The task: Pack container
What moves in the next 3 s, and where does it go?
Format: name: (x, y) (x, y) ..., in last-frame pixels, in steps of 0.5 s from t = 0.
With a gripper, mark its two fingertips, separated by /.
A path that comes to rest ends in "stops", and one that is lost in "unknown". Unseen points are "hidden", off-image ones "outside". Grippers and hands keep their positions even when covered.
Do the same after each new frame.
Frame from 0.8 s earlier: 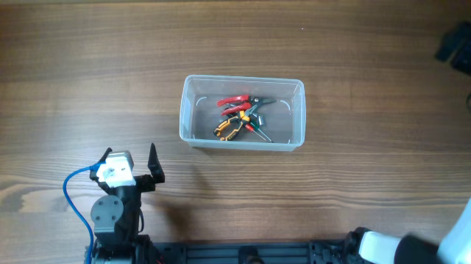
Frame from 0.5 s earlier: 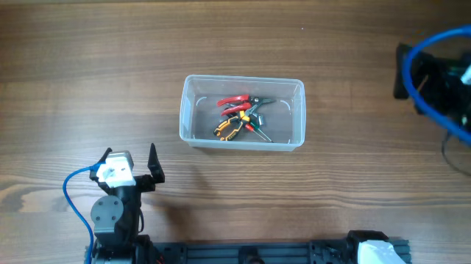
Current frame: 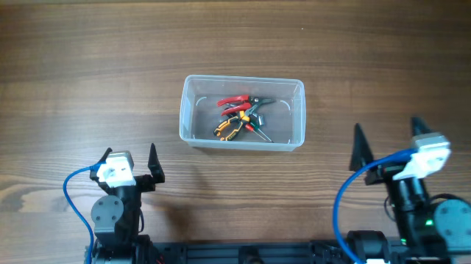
robot's right gripper: (359, 125)/(411, 116) (331, 137)/(371, 131) (329, 140)/(369, 132) stops

